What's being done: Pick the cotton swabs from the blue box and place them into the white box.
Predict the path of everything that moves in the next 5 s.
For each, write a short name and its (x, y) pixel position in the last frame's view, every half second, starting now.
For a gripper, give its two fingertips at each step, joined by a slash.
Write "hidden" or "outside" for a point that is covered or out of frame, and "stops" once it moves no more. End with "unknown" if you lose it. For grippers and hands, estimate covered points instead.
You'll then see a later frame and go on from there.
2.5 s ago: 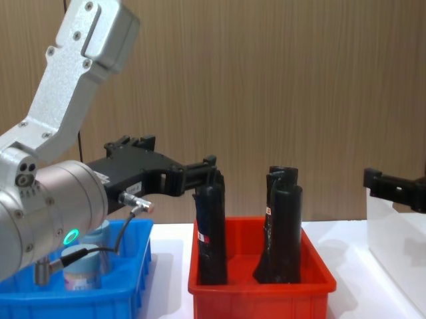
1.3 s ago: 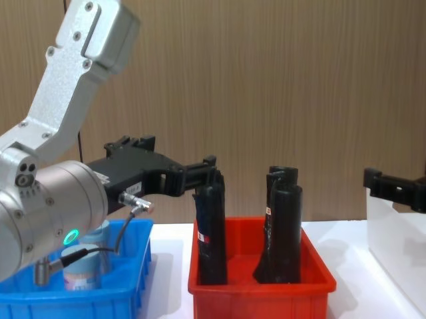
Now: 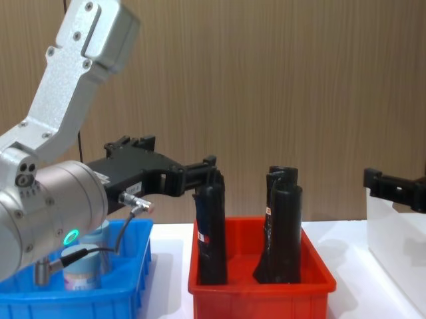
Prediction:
left gripper: (213, 162)/(152, 142) (204, 166)/(144, 147) (182, 176)/(122, 161) (151, 187)/(92, 178) (132, 203)/(74, 197) (132, 212)/(76, 208) (138, 218)/(84, 215) (133, 226)/(80, 222) (126, 234)/(75, 228) (117, 241)/(66, 234) (107, 248)/(57, 240)

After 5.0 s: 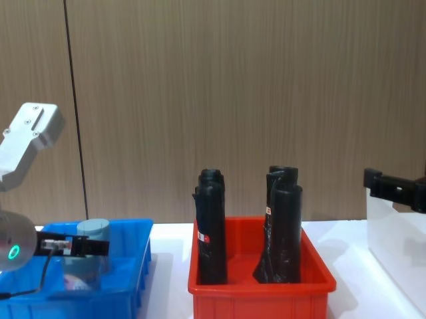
cotton swab jar with blue lid: (83, 272) (83, 272) (83, 272) (88, 272) (91, 257) (127, 205) (179, 163) (226, 152) (290, 156) (342, 158) (350, 158)
left gripper: (107, 248)/(57, 240) (111, 257)/(61, 249) (117, 257)/(68, 251) (112, 259)/(81, 254) (115, 239)/(85, 233) (148, 189)/(118, 182) (200, 146)/(169, 138) (246, 131)/(216, 124) (310, 132)/(278, 124) (370, 132)/(337, 122) (380, 131)/(347, 121)

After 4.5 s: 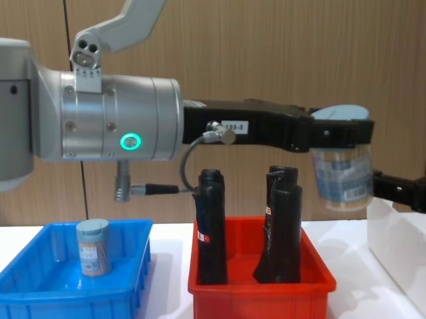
cotton swab jar with blue lid: (342, 158) (350, 158) (358, 159) (358, 158) (348, 156) (317, 154) (290, 148) (278, 141) (275, 139) stops
left gripper: (370, 132)/(337, 122) (380, 131)/(347, 121) (390, 130)/(356, 120) (392, 129)/(358, 119) (382, 127)/(349, 117) (350, 125)/(318, 114) (321, 120)/(292, 109) (308, 113)/(279, 102) (305, 111)/(276, 100) stops
right gripper: (367, 177)/(425, 167) (367, 177)/(425, 167) (367, 177)/(425, 167) (367, 177)/(425, 167) (367, 177)/(425, 167) (367, 177)/(425, 167) (367, 177)/(425, 167) (366, 179)/(425, 168) (366, 185)/(425, 171) (367, 191)/(421, 177) (345, 181)/(394, 164)

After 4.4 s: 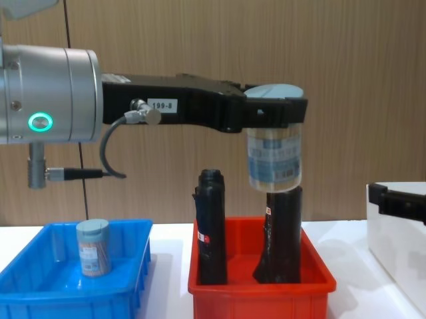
right gripper: (371, 193)/(425, 179) (349, 183)/(399, 167) (327, 172)/(373, 154) (305, 164)/(348, 144) (286, 166)/(329, 144) (266, 168)/(310, 144) (264, 173)/(308, 149) (262, 177)/(305, 153) (259, 175)/(302, 152) (257, 172)/(298, 152) (254, 169)/(294, 151)

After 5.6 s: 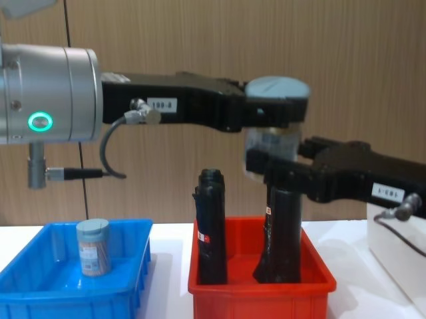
cotton swab jar with blue lid: (274, 131) (284, 156) (294, 167) (305, 169) (336, 166) (371, 161) (400, 163) hidden hidden hidden hidden
left gripper: (305, 110)/(272, 96) (310, 113)/(259, 93) (311, 115)/(254, 91) (311, 114)/(254, 91) (311, 114)/(254, 91) (311, 114)/(254, 91) (311, 114)/(254, 91) (311, 114)/(254, 91) (311, 114)/(254, 91) (309, 116)/(252, 93) (295, 125)/(238, 102)
right gripper: (249, 161)/(285, 146) (248, 156)/(289, 140) (256, 156)/(296, 140) (269, 159)/(307, 144) (302, 157)/(339, 144) (339, 151)/(375, 142) (375, 156)/(407, 149) (397, 168)/(421, 161) (408, 175)/(425, 168) (411, 178)/(425, 170) (406, 180)/(425, 171)

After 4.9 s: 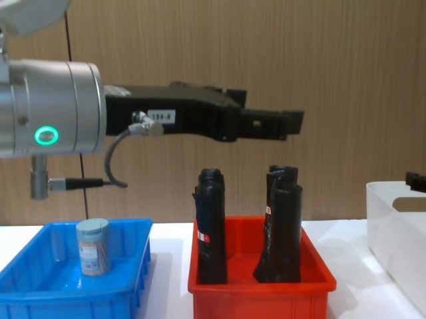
left gripper: (301, 122)/(244, 98) (270, 139)/(213, 116) (241, 152)/(183, 130) (220, 160)/(160, 140) (213, 162)/(152, 142) stops
right gripper: (408, 179)/(425, 170) (397, 185)/(425, 175) (384, 186)/(425, 176) (373, 183)/(425, 173) (367, 179)/(425, 168) (367, 177)/(425, 167) (363, 177)/(423, 166) (341, 181)/(392, 169) (322, 183)/(365, 172) (306, 182)/(343, 174) (290, 185)/(324, 177)

